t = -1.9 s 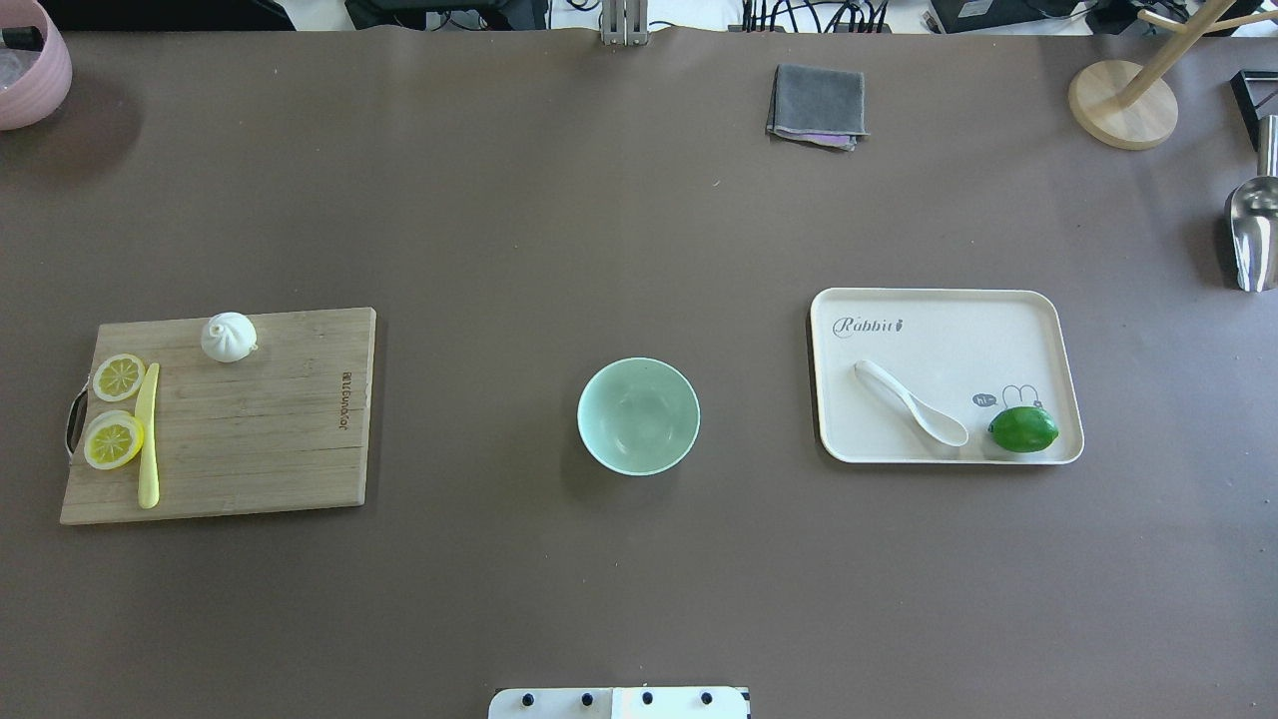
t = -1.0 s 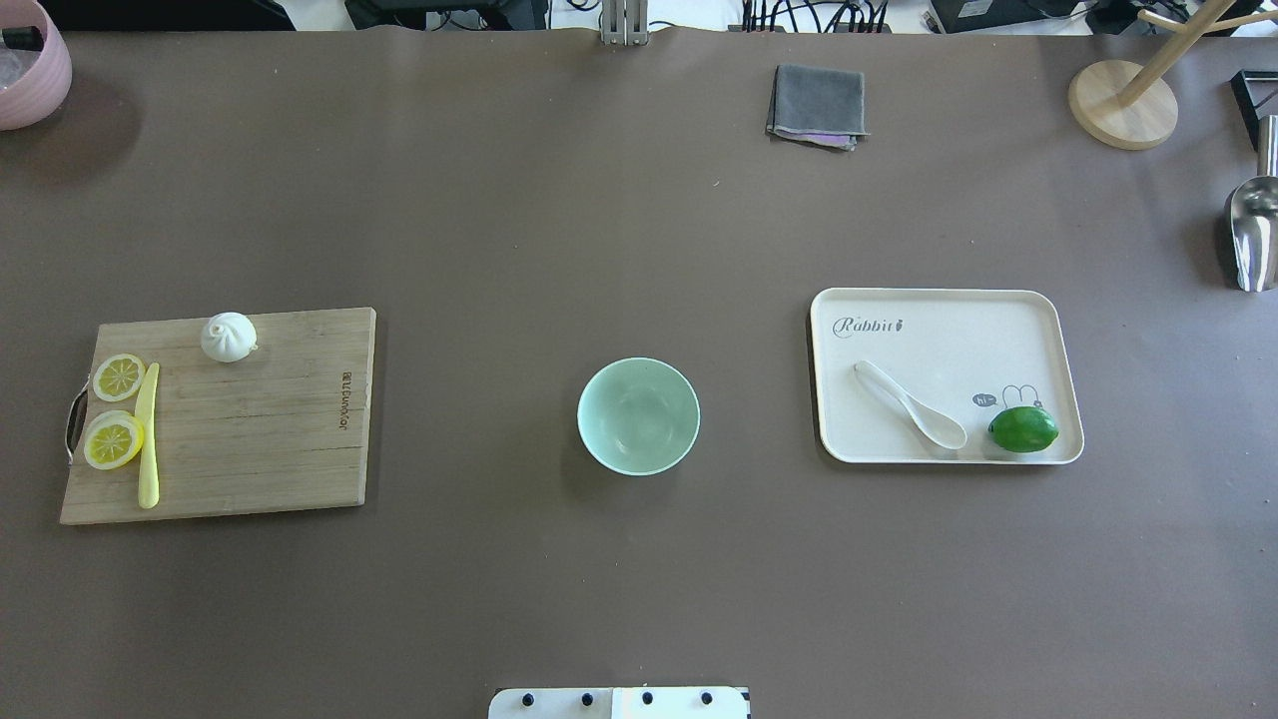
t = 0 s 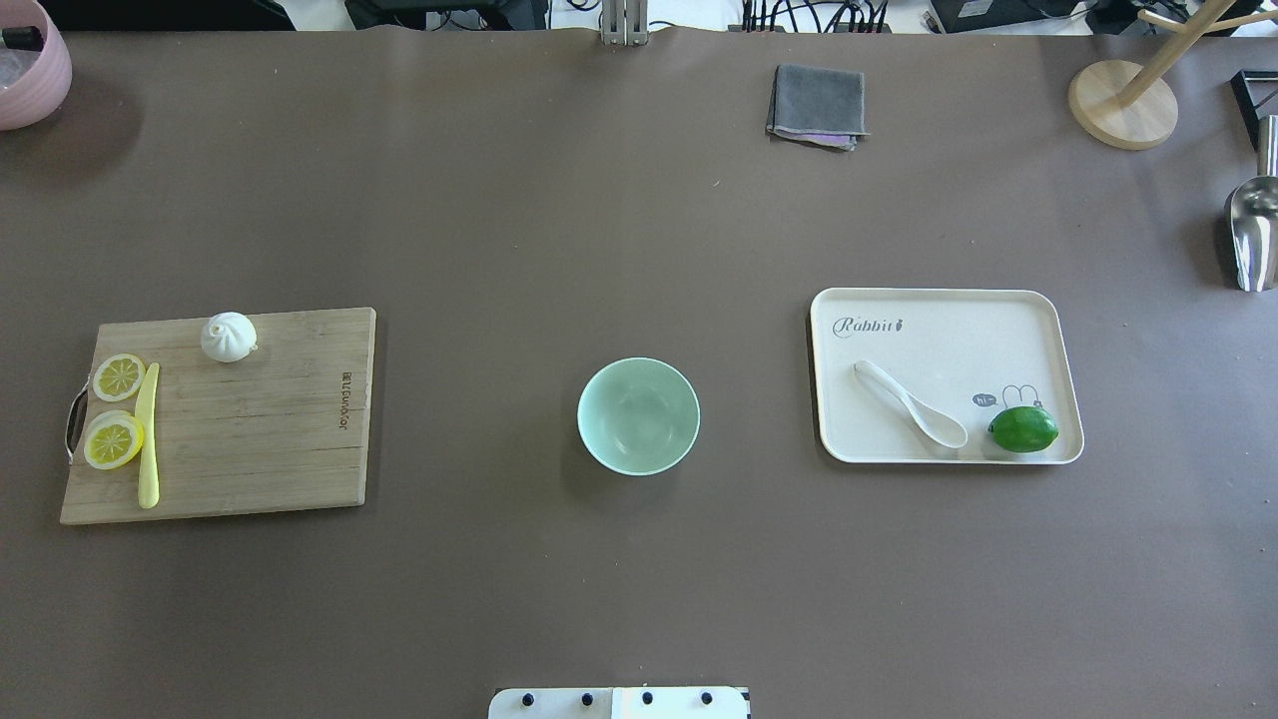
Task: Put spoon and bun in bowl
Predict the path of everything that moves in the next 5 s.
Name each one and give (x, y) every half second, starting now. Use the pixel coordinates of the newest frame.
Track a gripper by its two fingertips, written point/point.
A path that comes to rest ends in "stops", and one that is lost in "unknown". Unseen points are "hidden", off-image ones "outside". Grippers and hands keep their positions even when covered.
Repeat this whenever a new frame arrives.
robot's right gripper: outside outside outside outside outside outside (1095, 272)/(1148, 238) (957, 341)/(1002, 294) (907, 385)/(952, 338) (882, 403)/(928, 359) (878, 406)/(908, 380)

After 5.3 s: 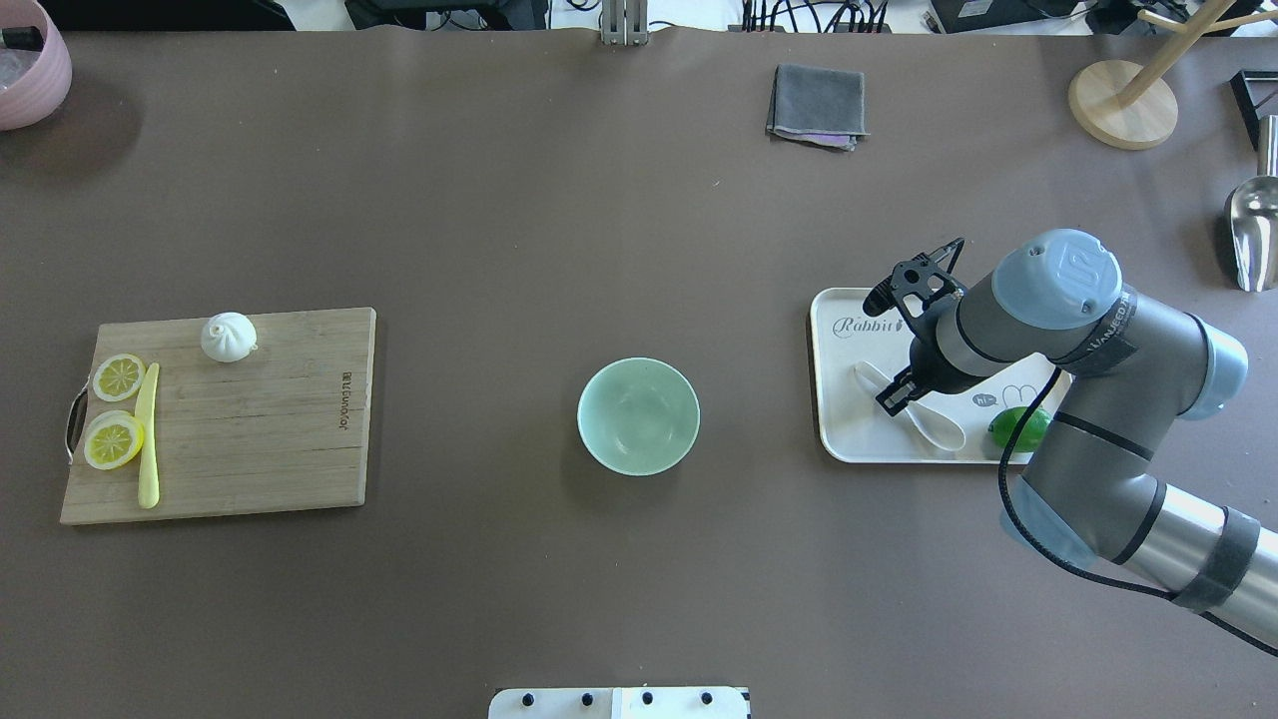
white ceramic spoon: (917, 407) (910, 378) (874, 349) (816, 320) (766, 302) (740, 310) (727, 322) (694, 361) (658, 402) (630, 412) (627, 407)
white steamed bun: (230, 336) (230, 336) (230, 336) (230, 336) (230, 336) (229, 336) (235, 329) (264, 301) (306, 268) stops
robot's left gripper: outside outside outside/(19, 217) (75, 240)/(129, 271) (178, 295)/(232, 323) (199, 311)/(250, 339) (223, 327)/(243, 337) (264, 293)/(277, 298) (308, 260)/(317, 262) stops
robot's right gripper: (881, 403)/(899, 388) (879, 384)/(887, 377) (866, 312)/(877, 308) (801, 267)/(814, 267) (743, 268)/(757, 269) (722, 275)/(736, 276) (713, 279)/(727, 280) (681, 322)/(695, 323) (648, 362)/(662, 364) (616, 371)/(630, 372) (623, 365)/(636, 366)

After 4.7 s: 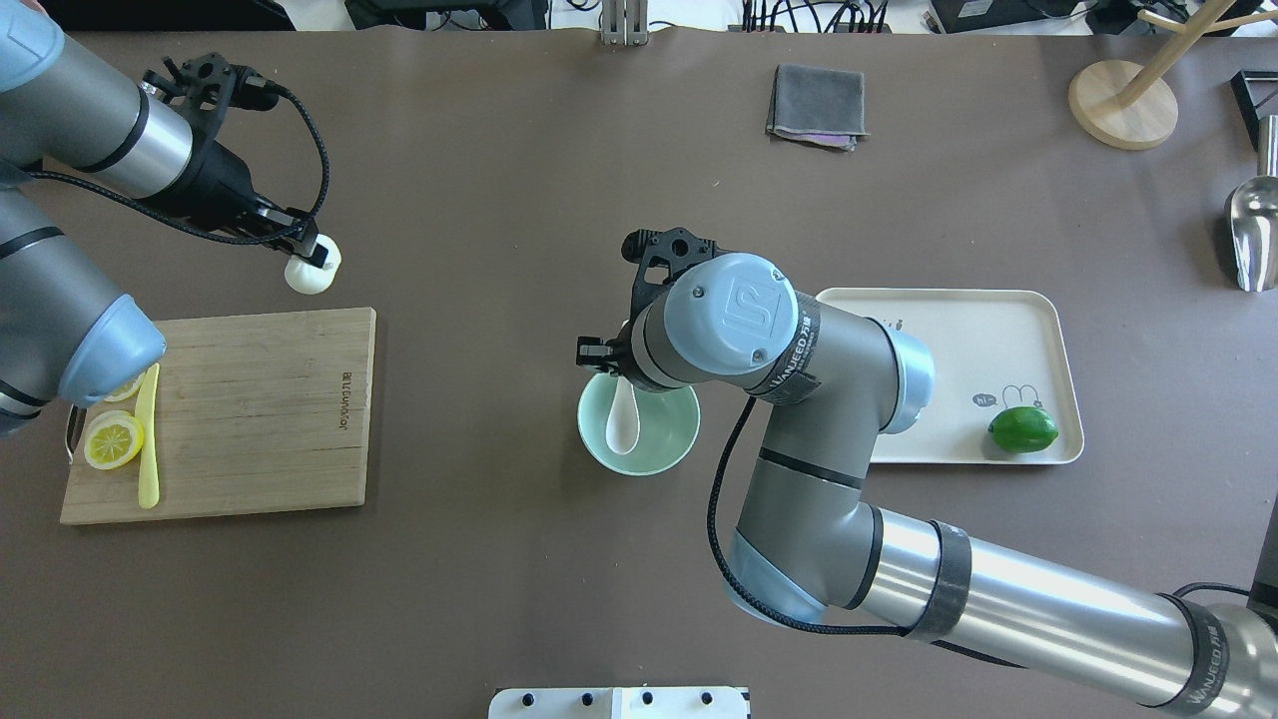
white ceramic spoon: (623, 409) (630, 406) (637, 397) (637, 397) (637, 397) (637, 397) (637, 399) (644, 401) stops
white steamed bun: (311, 264) (313, 262) (357, 256) (509, 313) (595, 378) (616, 402) (615, 416) stops
robot's left gripper: (312, 257)/(321, 259) (320, 254)/(328, 256) (363, 251)/(372, 252) (509, 304)/(519, 305) (601, 374)/(611, 374) (611, 393)/(659, 392) (602, 393)/(678, 390) (595, 376)/(672, 370) (425, 288)/(502, 303) (88, 181)/(173, 208) outside
robot's right gripper: (615, 368)/(628, 370) (627, 365)/(640, 366) (622, 325)/(682, 333) (732, 266)/(808, 273) (866, 255)/(938, 248) (895, 253)/(965, 243) (933, 226)/(1005, 212) (1010, 209)/(1085, 191) (1143, 244)/(1218, 220) (1237, 270)/outside outside

